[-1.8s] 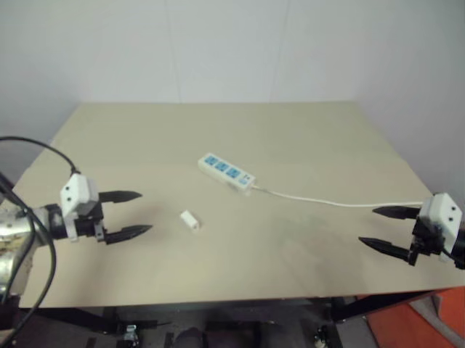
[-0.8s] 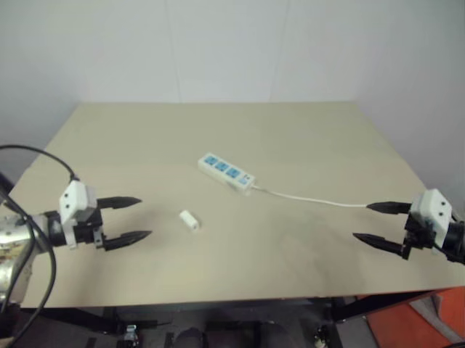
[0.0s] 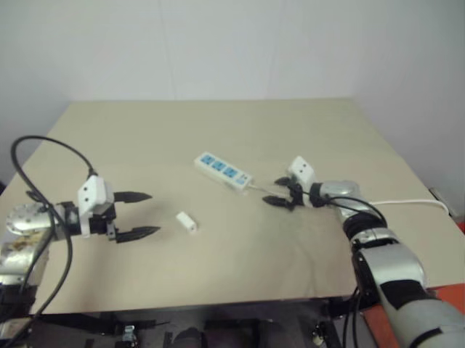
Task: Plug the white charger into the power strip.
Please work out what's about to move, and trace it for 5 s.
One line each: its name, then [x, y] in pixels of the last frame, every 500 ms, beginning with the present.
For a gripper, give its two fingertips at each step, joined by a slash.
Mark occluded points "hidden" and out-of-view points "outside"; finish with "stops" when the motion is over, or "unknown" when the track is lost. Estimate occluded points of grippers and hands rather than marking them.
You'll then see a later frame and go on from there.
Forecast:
white power strip with blue sockets: [223, 172] [234, 181] [248, 189] [248, 189] [247, 190] [244, 191] stops
left gripper: [153, 196]/[161, 228] [153, 198]/[161, 229] [154, 199]/[161, 231] [156, 199]/[163, 231] [158, 201]/[164, 232] [159, 202]/[164, 234] [170, 189]/[169, 223] [192, 197]/[177, 222] [203, 219]/[184, 231] [205, 223]/[185, 234] [202, 222]/[181, 235]
right gripper: [274, 182]/[262, 199] [284, 199]/[278, 208] [297, 216]/[294, 222] [285, 201]/[273, 214] [275, 194]/[257, 211] [269, 198]/[252, 213] stops

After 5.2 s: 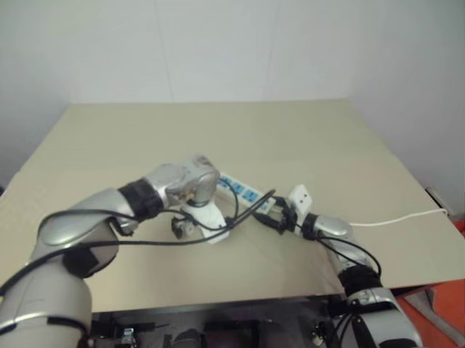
white power strip with blue sockets: [243, 194] [243, 194] [243, 194] [237, 202] [227, 216] [219, 228] stops
white charger: [186, 226] hidden hidden hidden hidden [228, 202] [233, 215] [235, 221] [234, 220] [233, 219] [230, 221]
left gripper: [201, 221]/[179, 236] [200, 222]/[183, 234] [197, 223]/[186, 232] [207, 215]/[200, 223] [225, 201]/[222, 210] [238, 190]/[239, 201] [243, 204]/[243, 214] [246, 212]/[245, 221] [245, 211]/[245, 220] [244, 209]/[243, 219] [240, 212]/[239, 222]
right gripper: [269, 197]/[252, 213] [269, 197]/[252, 213] [268, 197]/[252, 213] [263, 201]/[250, 220] [254, 209]/[246, 232] [246, 215]/[243, 242] stops

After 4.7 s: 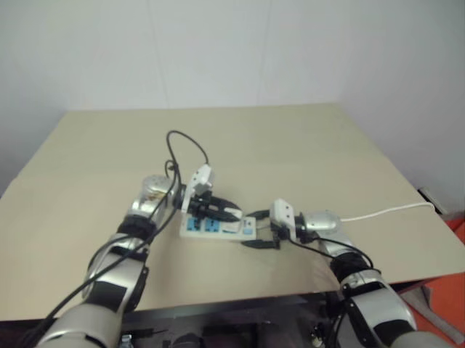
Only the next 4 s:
white charger: [231, 220] [230, 222] [228, 225] [228, 227] [229, 228] [230, 228] [229, 228] [234, 228] [239, 227]
left gripper: [241, 210]/[240, 220] [239, 213]/[238, 224] [236, 215]/[236, 227] [236, 218]/[235, 230] [238, 220]/[237, 232] [223, 220]/[222, 241] [204, 204]/[204, 233] [181, 200]/[183, 229] [160, 201]/[165, 230]
right gripper: [244, 216]/[240, 243] [244, 217]/[240, 244] [244, 218]/[239, 245] [244, 219]/[239, 245] [245, 220]/[240, 246] [244, 220]/[240, 246] [244, 219]/[239, 245] [264, 218]/[262, 247] [294, 218]/[294, 249]

